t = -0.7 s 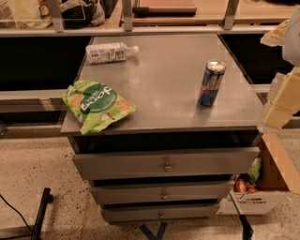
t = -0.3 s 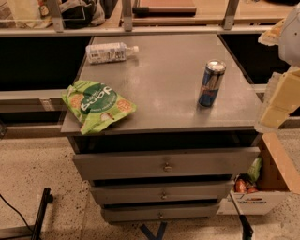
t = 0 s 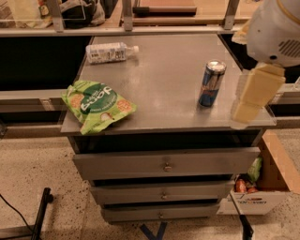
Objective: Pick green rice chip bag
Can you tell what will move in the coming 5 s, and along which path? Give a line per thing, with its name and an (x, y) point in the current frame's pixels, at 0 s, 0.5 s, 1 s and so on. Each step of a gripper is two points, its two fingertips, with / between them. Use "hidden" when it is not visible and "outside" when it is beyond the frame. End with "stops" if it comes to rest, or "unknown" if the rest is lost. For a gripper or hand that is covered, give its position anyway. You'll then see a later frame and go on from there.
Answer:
robot gripper with yellow fingers: (238, 126)/(233, 39) (184, 115)/(186, 32) (127, 109)/(133, 29) (124, 107)/(130, 29) (117, 108)/(125, 36) (112, 110)/(120, 46) (107, 114)/(117, 54) (101, 119)/(112, 61) (97, 124)/(107, 68) (96, 127)/(104, 76) (96, 126)/(103, 86)

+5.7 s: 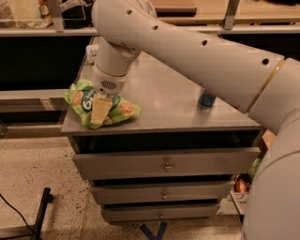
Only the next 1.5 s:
green rice chip bag: (100, 104) (100, 103) (104, 92) (107, 81)
robot gripper with yellow fingers: (96, 124)/(101, 100) (97, 123)/(101, 101) (101, 111)/(105, 90) (104, 99)/(108, 80)

